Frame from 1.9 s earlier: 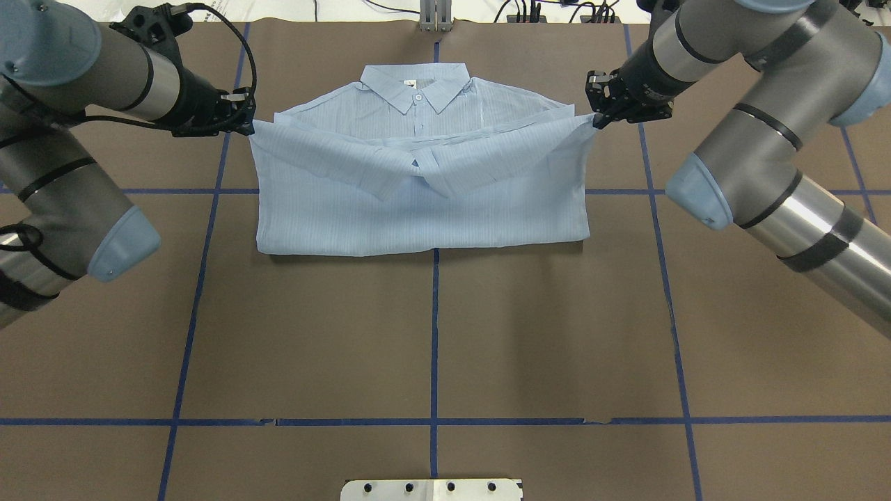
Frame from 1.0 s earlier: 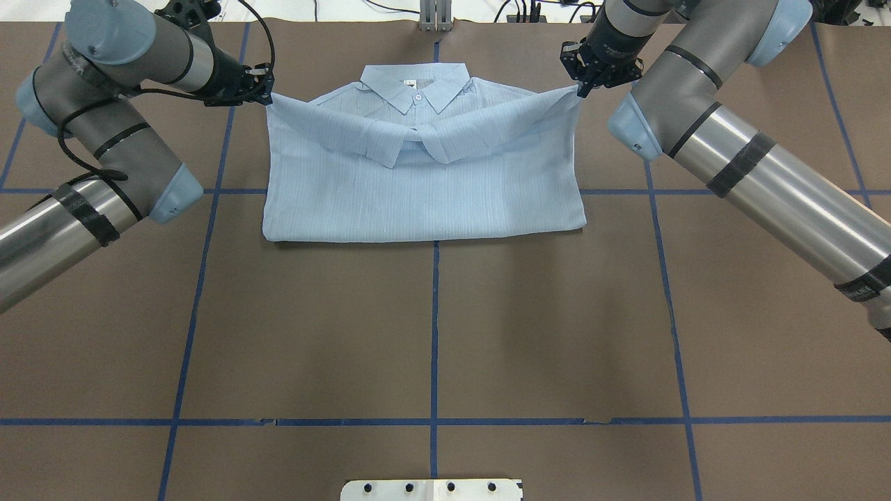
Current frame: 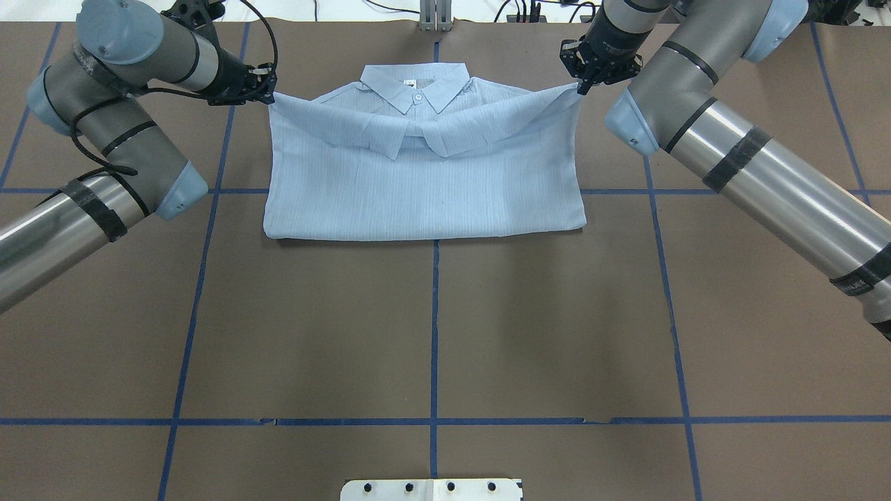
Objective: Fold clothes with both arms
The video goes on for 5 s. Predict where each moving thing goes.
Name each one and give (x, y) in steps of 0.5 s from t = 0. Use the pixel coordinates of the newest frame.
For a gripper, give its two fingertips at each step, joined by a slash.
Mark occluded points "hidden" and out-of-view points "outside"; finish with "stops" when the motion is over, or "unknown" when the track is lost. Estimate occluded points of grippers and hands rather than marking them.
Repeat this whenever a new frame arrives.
light blue collared shirt: (423, 163) (423, 163) (423, 163) (423, 163) (423, 163) (423, 163) (423, 163) (423, 163) (424, 163) (461, 185) (509, 231)
robot's left gripper: (271, 99)/(271, 99) (258, 97)/(280, 88) (234, 104)/(276, 85) (232, 105)/(274, 85) (232, 106)/(274, 85) (232, 106)/(273, 85) (230, 108)/(272, 88) (230, 108)/(271, 88) (229, 106)/(271, 86) (224, 109)/(265, 87) (228, 119)/(269, 95)
robot's right gripper: (582, 90)/(582, 90) (567, 87)/(592, 92) (564, 109)/(612, 117) (565, 185)/(611, 188) (559, 219)/(597, 220) (567, 217)/(594, 218) (569, 218)/(593, 218) (573, 220)/(584, 220) (582, 219)/(582, 219) (623, 251)/(623, 251) (660, 353)/(660, 353)

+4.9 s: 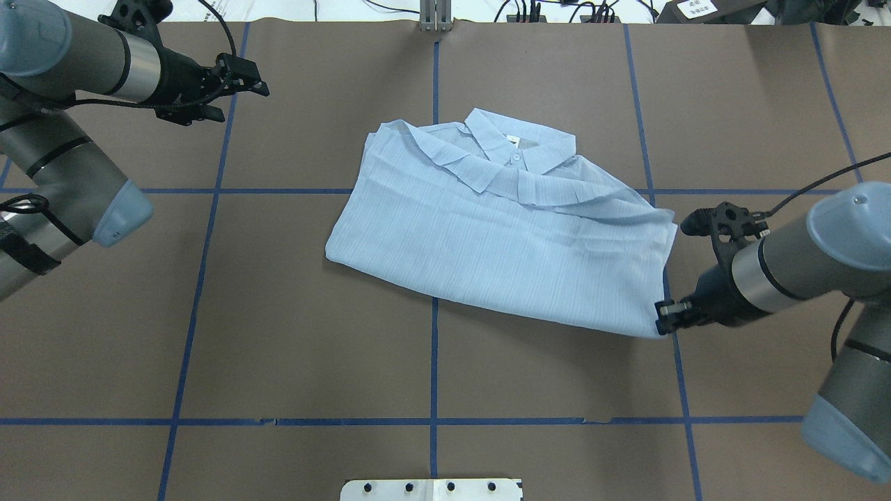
light blue collared shirt: (507, 224) (523, 269) (538, 315) (546, 335) (546, 335) (546, 335) (546, 335) (546, 335) (546, 335) (537, 330) (497, 303)
robot's left gripper: (227, 116)/(267, 93) (235, 130)/(276, 107) (250, 145)/(291, 124) (306, 213)/(348, 190) (348, 269)/(390, 250) (352, 268)/(388, 251) (352, 268)/(387, 253) (359, 275)/(391, 262) (375, 275)/(379, 273) (362, 243)/(362, 243) (331, 174)/(331, 174)
robot's right gripper: (659, 330)/(659, 330) (644, 491)/(644, 491) (627, 483)/(648, 476) (607, 358)/(661, 353) (592, 308)/(646, 306) (589, 306)/(643, 304) stops

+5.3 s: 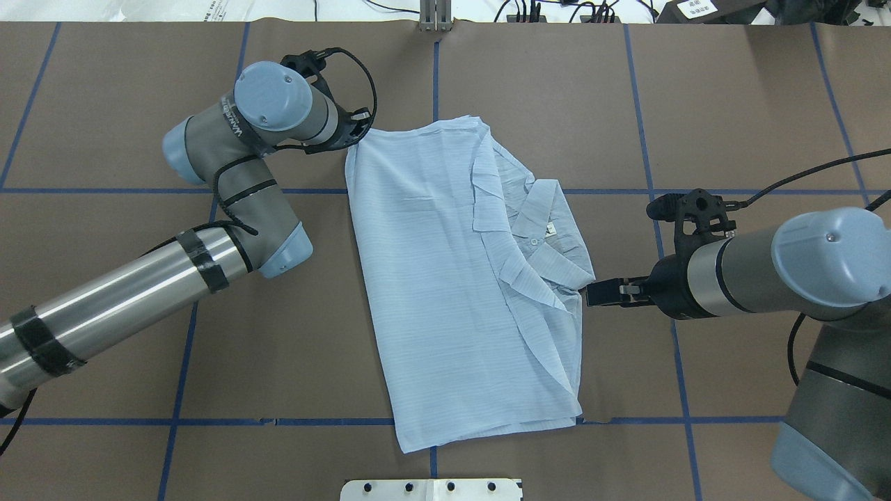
light blue collared shirt: (466, 281) (462, 273) (457, 265) stops
robot's left gripper: (357, 134)/(357, 134) (371, 106)/(371, 106) (355, 98)/(377, 90) (300, 109)/(342, 95) (259, 130)/(304, 116) (255, 134)/(300, 120) (256, 134)/(302, 120) (258, 136)/(303, 122) (263, 133)/(309, 119) stops
robot's right gripper: (590, 298)/(644, 297) (591, 297)/(644, 296) (583, 295)/(637, 294) (560, 315)/(614, 310) (502, 347)/(558, 334) (502, 359)/(553, 340) (508, 363)/(557, 343) (519, 350)/(567, 329) (555, 335)/(603, 313) (585, 316)/(634, 293) (544, 280)/(595, 258)

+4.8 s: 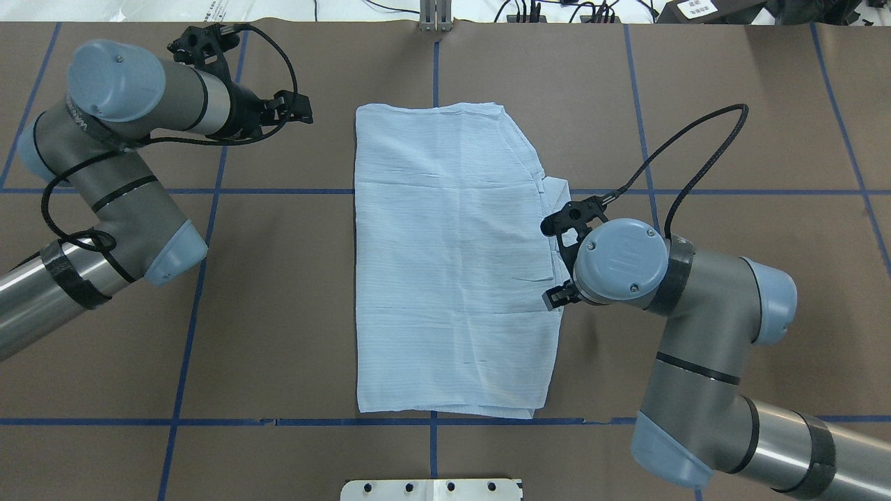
robot's left gripper: (264, 132)/(310, 118) (270, 137)/(315, 123) (282, 147)/(327, 133) (307, 243)/(356, 223) (340, 337)/(386, 311) (346, 385)/(393, 360) (352, 411)/(394, 388) (354, 411)/(393, 391) (357, 412)/(391, 394) (363, 411)/(389, 397) (368, 409)/(387, 398)
robot's right gripper: (564, 295)/(614, 273) (520, 270)/(569, 249) (487, 263)/(535, 245) (489, 275)/(541, 261) (507, 293)/(561, 288) (513, 297)/(568, 294) stops

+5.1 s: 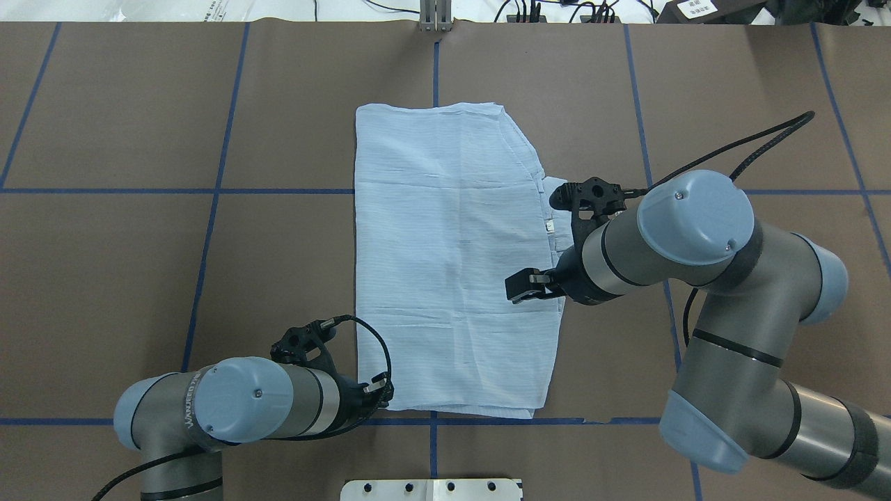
robot's right gripper: (516, 296)/(571, 294) (517, 296)/(572, 293) (520, 299)/(575, 303) (500, 348)/(554, 363) (503, 371)/(553, 397) (506, 390)/(555, 418) (505, 398)/(552, 425) (506, 398)/(548, 423) stops

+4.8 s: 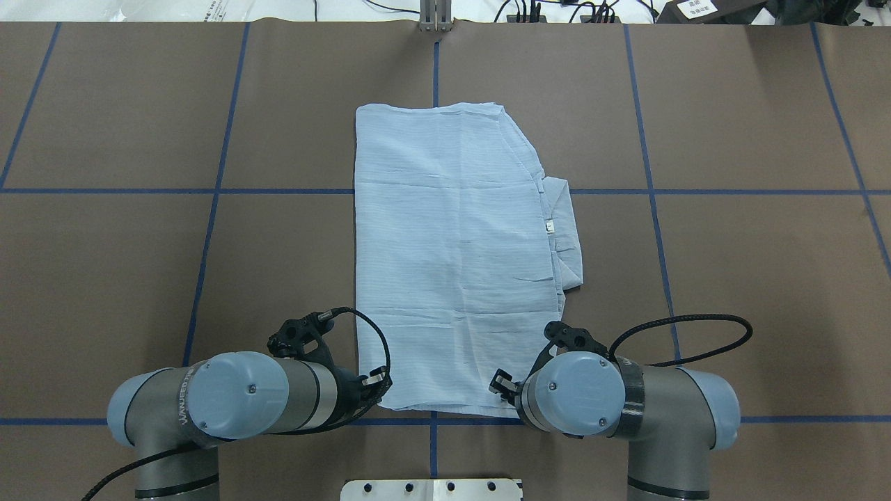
light blue collared shirt: (454, 259) (454, 259) (454, 259) (454, 259) (454, 259) (454, 259) (454, 259) (454, 259) (454, 259) (451, 270) (446, 285)
robot's left gripper: (377, 395)/(377, 395) (376, 395)/(376, 394) (376, 395)/(376, 394) (376, 395)/(377, 394) (376, 395)/(376, 395) (376, 396)/(377, 395) (376, 396)/(376, 395) (375, 394)/(375, 394) (377, 391)/(378, 390) (371, 400)/(372, 400) (363, 438)/(364, 438)
robot's right gripper: (508, 394)/(547, 417) (509, 395)/(544, 416) (512, 397)/(541, 414) (510, 397)/(533, 410) (510, 396)/(533, 409) (511, 395)/(534, 409) (517, 393)/(528, 400) (520, 392)/(520, 392) (516, 388)/(516, 389) (510, 394)/(510, 394) (501, 426)/(501, 426)

